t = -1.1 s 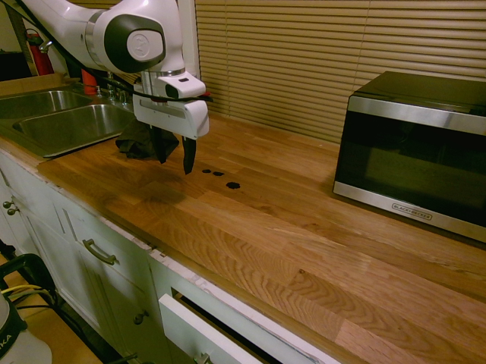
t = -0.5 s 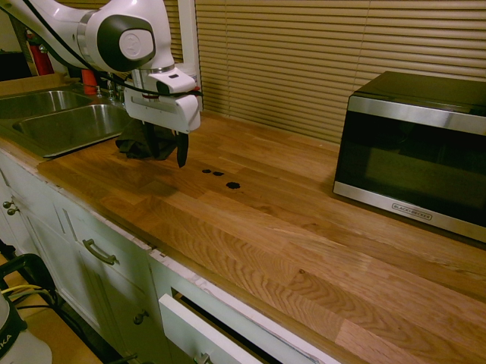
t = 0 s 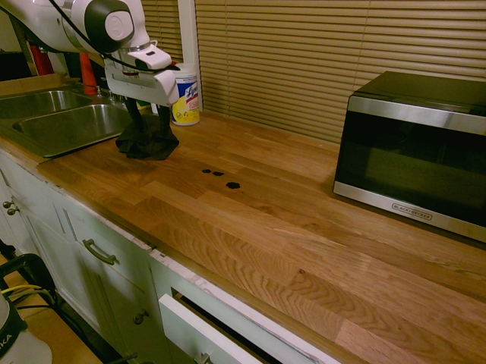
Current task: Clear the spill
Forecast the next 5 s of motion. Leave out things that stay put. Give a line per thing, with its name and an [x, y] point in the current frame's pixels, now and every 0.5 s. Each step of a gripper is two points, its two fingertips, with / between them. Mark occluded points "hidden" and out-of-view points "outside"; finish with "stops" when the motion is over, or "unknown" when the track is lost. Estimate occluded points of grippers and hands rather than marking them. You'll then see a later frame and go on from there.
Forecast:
dark cloth: [147, 139] [147, 139] [147, 139] [147, 139] [148, 139] [149, 139] [155, 141] [171, 150] [191, 159] [212, 167] [226, 173]
robot gripper: [141, 130]/[166, 136] [126, 117]/[148, 122] [129, 121]/[149, 125] [131, 125]/[149, 130] [134, 129]/[149, 134] [139, 131]/[148, 134] [150, 133]/[156, 136] [169, 141]/[174, 144] [191, 149]/[196, 152] [213, 158]/[219, 161] [229, 166]/[235, 169]

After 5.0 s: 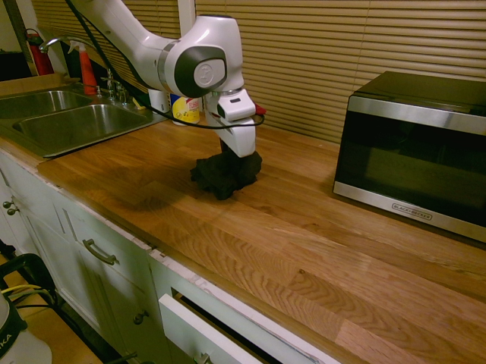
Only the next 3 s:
dark cloth: [226, 173] [248, 189] [234, 181] [217, 171] [194, 158] [169, 142] [154, 136]
robot gripper: [229, 166]/[235, 169] [253, 185]/[258, 189] [235, 173]/[241, 177] [215, 159]/[220, 162] [189, 141]/[194, 144] [161, 124]/[166, 127] [146, 120]/[151, 123]

